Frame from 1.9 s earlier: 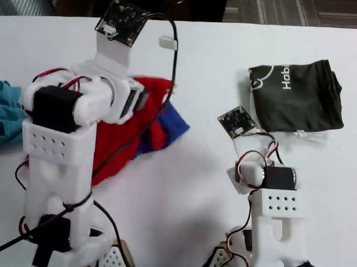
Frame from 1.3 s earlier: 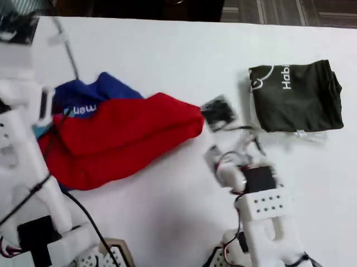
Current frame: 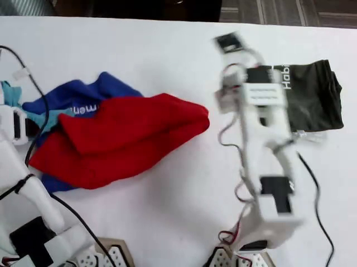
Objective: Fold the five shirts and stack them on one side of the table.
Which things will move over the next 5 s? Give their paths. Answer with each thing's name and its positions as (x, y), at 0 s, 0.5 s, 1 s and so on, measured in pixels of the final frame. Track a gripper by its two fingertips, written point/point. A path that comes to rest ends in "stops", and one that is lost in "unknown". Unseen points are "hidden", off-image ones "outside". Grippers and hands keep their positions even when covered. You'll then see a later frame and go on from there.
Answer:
red shirt: (118, 140) (118, 140) (118, 140) (118, 139) (146, 134) (211, 124) (226, 125) (228, 128) (229, 132) (217, 128) (201, 122)
blue printed shirt: (85, 128) (85, 128) (85, 128) (85, 128) (89, 129) (98, 131) (79, 137) (53, 144) (27, 152) (18, 158) (11, 164)
teal shirt: (14, 113) (14, 113) (14, 113) (14, 113) (14, 113) (14, 113) (12, 113) (10, 113) (8, 113) (8, 117) (8, 121)
left gripper: (37, 131)/(11, 135) (56, 122)/(27, 127) (56, 122)/(27, 127) (57, 122)/(27, 127) (64, 125)/(35, 128) (82, 132)/(55, 133) outside outside outside outside outside
right gripper: (224, 112)/(248, 106) (213, 121)/(239, 112) (192, 127)/(215, 116) (185, 126)/(200, 119) (215, 113)/(219, 111) (274, 94)/(279, 93) (283, 91)/(288, 90) (279, 93)/(284, 92) (275, 94)/(281, 93) (248, 88)/(254, 86) (215, 80)/(222, 76)

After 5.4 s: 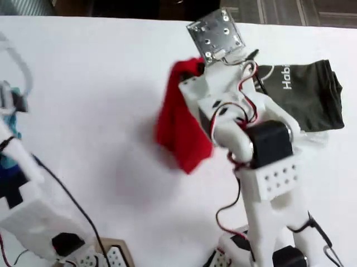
red shirt: (188, 117) (141, 122) (149, 146) (157, 140) (157, 139) (158, 139) (158, 139) (158, 139) (157, 138) (155, 136) (153, 129)
left gripper: (26, 110)/(3, 116) (48, 120)/(16, 122) (61, 131)/(29, 129) (104, 154)/(73, 146) (107, 154)/(83, 148) (110, 154)/(93, 149) (115, 155)/(99, 151) (123, 157)/(101, 153) (127, 164)/(104, 158) (108, 155)/(104, 153) (103, 136)/(98, 134)
right gripper: (188, 73)/(196, 69) (158, 72)/(166, 66) (168, 106)/(173, 103) (197, 111)/(204, 108) (203, 125)/(222, 119) (210, 139)/(240, 130) (212, 147)/(249, 136) (208, 147)/(244, 135) (205, 147)/(241, 134) stops

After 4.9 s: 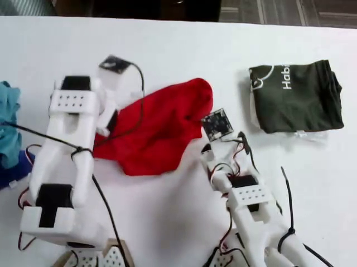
red shirt: (153, 129) (152, 130) (150, 132) (149, 133) (148, 133) (127, 128) (110, 125) (112, 130) (112, 129) (123, 114) (138, 86)
left gripper: (102, 136)/(98, 134) (107, 138)/(97, 134) (111, 139)/(97, 135) (113, 139)/(96, 134) (98, 128)/(92, 126) (57, 113)/(52, 113) (25, 106)/(21, 106) (30, 113)/(26, 113) (29, 110)/(25, 110) (36, 97)/(31, 97) (37, 98)/(32, 97)
right gripper: (205, 147)/(241, 134) (205, 147)/(241, 134) (205, 147)/(241, 134) (206, 147)/(241, 134) (207, 145)/(243, 133) (191, 136)/(228, 122) (172, 128)/(204, 115) (166, 113)/(195, 103) (175, 117)/(180, 115) (195, 73)/(200, 71) (230, 32)/(236, 29)

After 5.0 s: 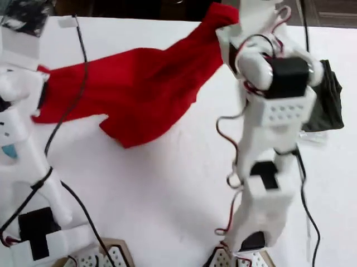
red shirt: (138, 86) (138, 142) (140, 150) (142, 158) (142, 158) (142, 158) (142, 158) (143, 158) (142, 152) (133, 154) (139, 159)
left gripper: (37, 98)/(32, 97) (58, 167)/(54, 166) (90, 154)/(74, 149) (121, 141)/(94, 132) (146, 137)/(124, 129) (158, 134)/(142, 127) (155, 134)/(142, 128) (152, 133)/(146, 129) (132, 110)/(128, 108) (80, 133)/(76, 132) (52, 150)/(48, 149)
right gripper: (230, 32)/(236, 29) (209, 119)/(215, 116) (217, 147)/(223, 143) (225, 174)/(230, 171) (225, 174)/(230, 171) (225, 174)/(230, 171) (225, 174)/(230, 171) (225, 174)/(230, 171) (230, 157)/(235, 154) (207, 157)/(212, 154) (198, 149)/(218, 138)

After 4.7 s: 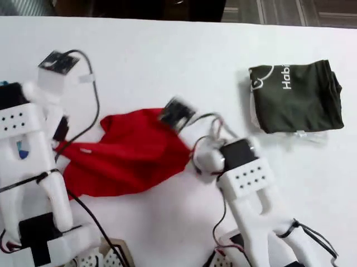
red shirt: (128, 156) (146, 161) (146, 161) (147, 154) (148, 132) (147, 114) stops
left gripper: (56, 147)/(52, 146) (49, 152)/(45, 151) (49, 152)/(45, 151) (49, 152)/(45, 151) (49, 146)/(45, 144) (49, 136)/(45, 134) stops
right gripper: (195, 160)/(200, 156) (200, 142)/(230, 125) (177, 128)/(201, 118) (176, 117)/(188, 112) (191, 87)/(196, 85) (200, 70)/(208, 67) (195, 84)/(211, 79) (191, 98)/(215, 91) (185, 120)/(208, 111) (179, 141)/(200, 131) (169, 153)/(190, 141)

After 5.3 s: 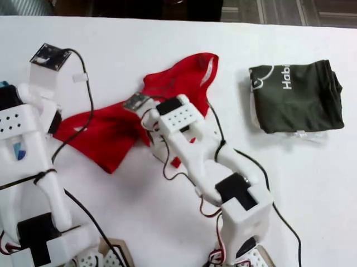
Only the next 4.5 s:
red shirt: (148, 115) (148, 115) (148, 116) (148, 116) (140, 111) (136, 108) (144, 101) (155, 100) (170, 127) (185, 154)
left gripper: (51, 135)/(46, 133) (52, 136)/(47, 135) (52, 138)/(48, 136) (54, 139)/(49, 137) (56, 127)/(51, 126) (56, 112)/(51, 110) (49, 87)/(44, 86) (40, 68)/(34, 67) (28, 82)/(23, 82) (17, 95)/(11, 97)
right gripper: (162, 156)/(183, 143) (164, 159)/(180, 149) (166, 162)/(177, 155) (169, 158)/(175, 154) (179, 130)/(184, 126) (217, 101)/(223, 97) (243, 68)/(250, 63) (267, 47)/(275, 42) (295, 82)/(306, 77) (323, 117)/(338, 113)

